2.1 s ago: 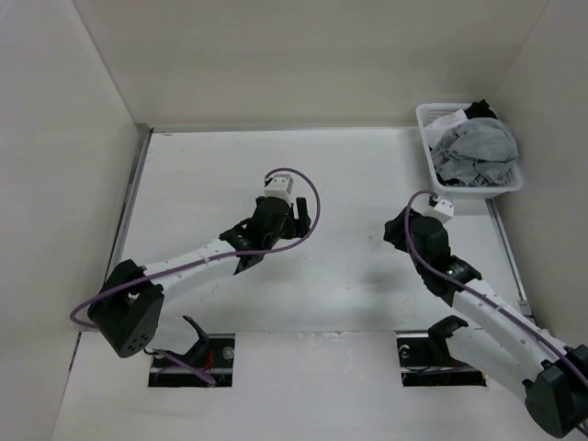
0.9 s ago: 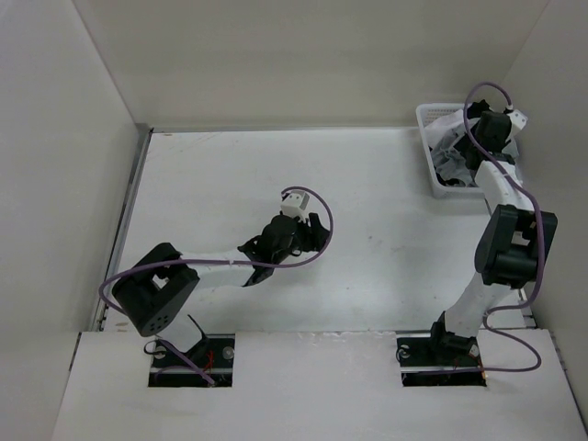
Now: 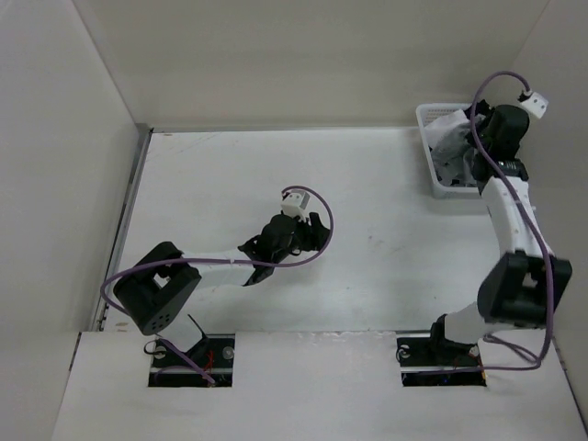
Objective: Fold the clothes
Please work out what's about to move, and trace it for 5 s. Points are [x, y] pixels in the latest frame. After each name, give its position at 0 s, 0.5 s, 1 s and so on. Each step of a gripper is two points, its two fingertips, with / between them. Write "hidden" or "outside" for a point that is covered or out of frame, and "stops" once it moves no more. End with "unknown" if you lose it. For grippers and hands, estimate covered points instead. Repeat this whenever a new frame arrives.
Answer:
gray tank top: [471, 148] [392, 189] [327, 199] [301, 183] [302, 182] [302, 182] [302, 182] [303, 183] [304, 183] [304, 191] [304, 216]
robot's left gripper: [315, 228]/[330, 231] [281, 203]/[295, 200] [242, 201]/[254, 193] [249, 219]/[261, 211] [267, 205]/[279, 198] [267, 200]/[279, 193] [268, 200]/[272, 198] [253, 204]/[265, 197] [264, 208]/[273, 204] [271, 189]/[273, 188] [251, 195]/[254, 195]
robot's right gripper: [479, 126]/[479, 126] [418, 104]/[418, 104] [317, 134]/[317, 134] [316, 195]/[328, 195] [339, 179]/[351, 183] [332, 171]/[339, 174] [335, 173]/[335, 173] [336, 159]/[336, 159] [336, 160]/[336, 160] [342, 169]/[342, 169] [360, 154]/[360, 154]

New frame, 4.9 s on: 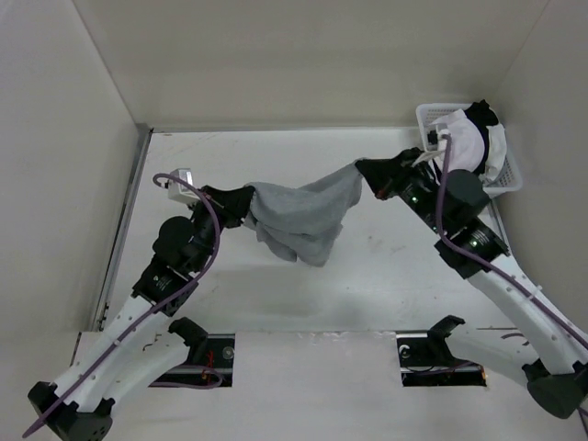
gray tank top: [303, 215] [305, 220] [307, 180] [308, 226] [298, 233] [293, 231] stops
robot's left gripper: [250, 187]/[252, 186] [253, 217]/[255, 216] [252, 191]/[254, 190] [248, 187]/[250, 187] [243, 183]/[253, 177] [219, 242]/[226, 237] [215, 262]/[223, 255] [217, 245]/[226, 239] [209, 276]/[220, 269] [214, 277]/[223, 270] [220, 271]/[224, 267]
robot's right gripper: [357, 160]/[357, 160] [329, 159]/[329, 159] [340, 129]/[340, 129] [359, 133]/[359, 133] [341, 141]/[350, 143] [337, 221]/[338, 221] [338, 236]/[344, 237] [337, 241]/[346, 242] [337, 244]/[341, 245] [333, 248]/[340, 248] [332, 248]/[341, 248]

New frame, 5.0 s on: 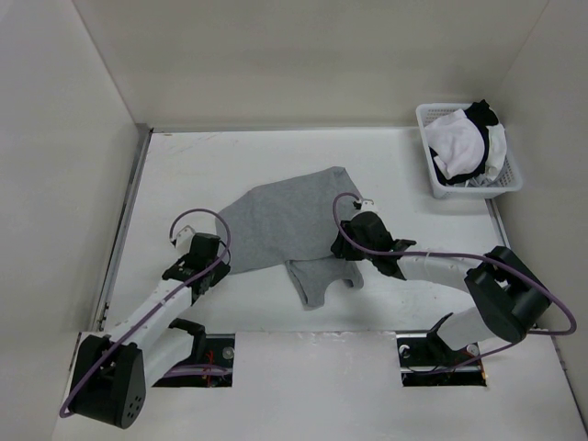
gray tank top: [292, 231] [292, 231] [292, 230] [310, 246] [310, 176] [301, 185] [291, 194] [282, 204] [282, 204] [282, 204] [287, 203]
robot's left gripper: [220, 271]/[224, 267] [221, 269]/[223, 267] [223, 251]/[225, 249] [216, 189]/[218, 188] [222, 87]/[224, 85] [200, 142]/[201, 140] [213, 238]/[214, 236] [218, 235]/[219, 234] [223, 231]/[224, 230] stops
robot's right gripper: [332, 248]/[341, 248] [334, 251]/[341, 251] [342, 239]/[342, 239] [352, 229]/[352, 229] [356, 66]/[356, 66] [361, 149]/[361, 149] [344, 280]/[356, 278] [332, 284]/[344, 284] [328, 281]/[337, 281] [326, 279]/[334, 279] [331, 284]/[335, 284]

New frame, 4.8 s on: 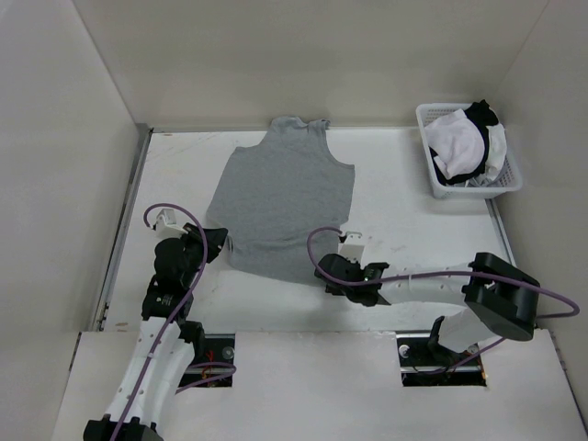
gray tank top: [282, 204] [295, 202] [300, 209] [292, 230] [294, 220] [304, 170] [300, 170] [288, 191] [282, 109] [284, 153] [279, 212]
robot's left gripper: [223, 230]/[225, 229] [222, 226]/[223, 225] [189, 188]/[190, 188] [199, 239]/[200, 238] [211, 206]/[213, 204] [174, 76]/[176, 74] [96, 100]/[97, 99] [183, 91]/[185, 89] [159, 46]/[161, 44] [187, 163]/[189, 162] [199, 241]/[201, 239]
robot's right gripper: [329, 282]/[336, 283] [345, 282]/[345, 282] [408, 223]/[408, 223] [373, 298]/[373, 298] [368, 243]/[368, 243] [421, 85]/[421, 85] [552, 131]/[552, 131] [377, 86]/[377, 86] [394, 24]/[394, 24] [381, 160]/[381, 160] [364, 273]/[364, 273]

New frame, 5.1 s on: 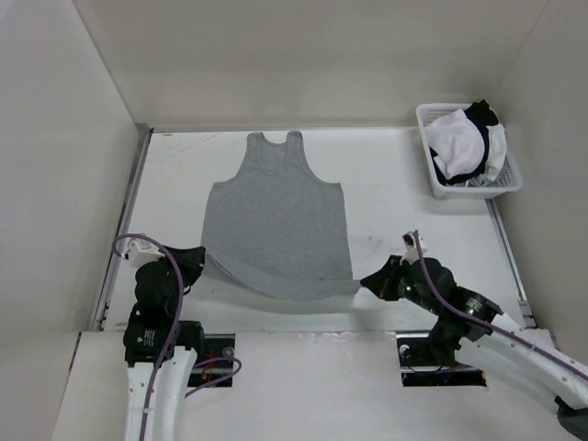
gray tank top: [277, 223] [277, 207] [277, 191] [277, 185] [277, 185] [277, 185] [277, 185] [277, 193] [277, 236] [287, 278] [292, 230]
robot's left gripper: [200, 249]/[202, 247] [189, 218]/[190, 216] [190, 151]/[191, 148] [201, 185]/[205, 175] [201, 240]/[209, 227] [207, 232]/[211, 225] [209, 224]/[211, 222] [206, 215]/[206, 214] [172, 196]/[173, 196] [193, 211]/[195, 209] [215, 182]/[216, 180]
robot's right gripper: [361, 280]/[361, 280] [358, 198]/[358, 198] [348, 131]/[348, 131] [353, 167]/[353, 168] [348, 218]/[357, 223] [347, 219]/[353, 223] [347, 219]/[349, 220] [352, 217]/[352, 217] [392, 215]/[392, 215] [382, 210]/[382, 210] [365, 176]/[365, 176]

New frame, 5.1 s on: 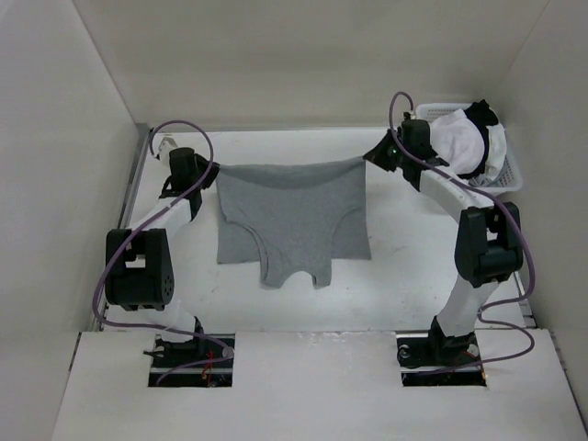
gray tank top: [293, 219] [294, 208] [298, 218] [298, 218] [297, 218] [290, 220] [268, 225] stops
robot's left gripper: [216, 166]/[217, 164] [216, 192]/[217, 190] [215, 231]/[217, 228] [216, 232]/[221, 226] [234, 213]/[239, 208] [230, 208]/[235, 203] [210, 207]/[214, 202] [204, 212]/[209, 205] [229, 227]/[234, 221] [227, 217]/[232, 211] [229, 211]/[230, 209]
robot's right gripper: [365, 157]/[365, 157] [369, 181]/[369, 181] [376, 215]/[376, 215] [369, 216]/[378, 223] [365, 218]/[366, 218] [340, 203]/[340, 203] [257, 207]/[257, 207] [232, 241]/[245, 237] [284, 228]/[284, 228] [288, 237]/[289, 237] [290, 238]/[290, 238]

